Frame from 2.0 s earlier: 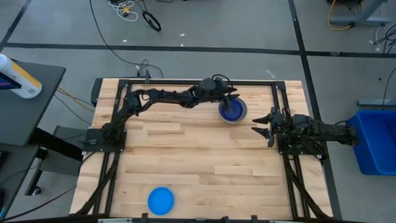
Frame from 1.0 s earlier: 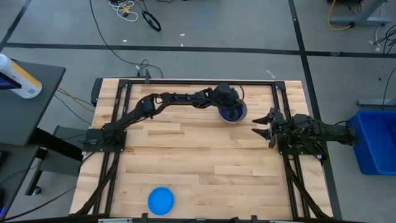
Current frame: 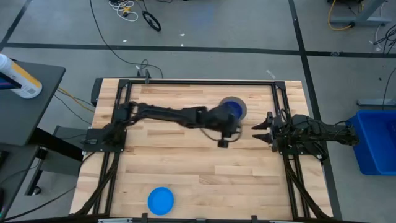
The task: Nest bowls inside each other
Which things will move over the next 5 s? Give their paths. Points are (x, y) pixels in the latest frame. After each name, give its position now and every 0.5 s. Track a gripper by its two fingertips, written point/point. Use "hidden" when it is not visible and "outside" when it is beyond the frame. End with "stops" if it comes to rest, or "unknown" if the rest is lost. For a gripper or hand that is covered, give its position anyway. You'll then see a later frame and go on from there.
light blue bowl: (161, 201) (161, 201) (161, 201) (161, 201) (161, 201) (161, 201) (161, 201) (160, 201) (166, 193) (182, 173) (199, 152)
robot's left gripper: (239, 125)/(239, 129) (204, 123)/(204, 128) (188, 145)/(188, 150) (171, 167)/(171, 173) (160, 178)/(160, 187) (161, 185)/(161, 193) (161, 185)/(161, 194) (161, 187)/(161, 193) (164, 192)/(164, 192) (175, 177)/(175, 177) (201, 141)/(201, 142)
robot's right gripper: (252, 136)/(252, 129) (256, 135)/(254, 126) (248, 141)/(247, 131) stops

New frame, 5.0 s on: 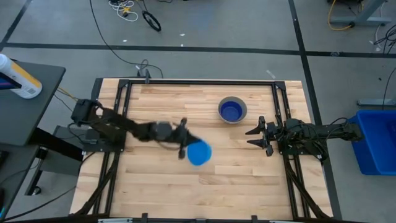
light blue bowl: (199, 152) (210, 137) (221, 121) (232, 106) (231, 105) (232, 109) (231, 110) stops
robot's left gripper: (201, 141)/(201, 142) (223, 116)/(223, 116) (236, 100)/(236, 100) (231, 96)/(231, 96) (228, 97)/(228, 97) (228, 101)/(228, 101) (227, 102)/(227, 102) (225, 103)/(225, 104) (226, 99)/(229, 106) (230, 96)/(234, 105) (227, 87)/(230, 99)

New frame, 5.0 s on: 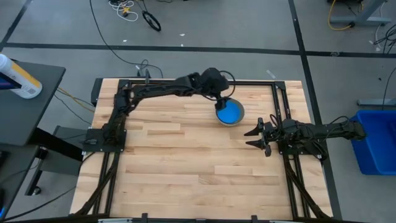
robot's left gripper: (227, 87)/(230, 99) (216, 111)/(212, 126) (178, 131)/(174, 145) (166, 142)/(161, 155) (164, 145)/(160, 156) (161, 146)/(155, 158) (155, 139)/(150, 150) (156, 137)/(151, 148) (156, 137)/(151, 148) (157, 138)/(153, 149) (158, 130)/(155, 141)
robot's right gripper: (246, 143)/(244, 135) (247, 144)/(245, 137) (252, 146)/(248, 138) (253, 144)/(249, 135) (253, 144)/(249, 135) (253, 145)/(249, 135) (253, 145)/(249, 135) (253, 144)/(249, 136) (249, 134)/(248, 126) (250, 141)/(248, 133) (250, 142)/(248, 133)

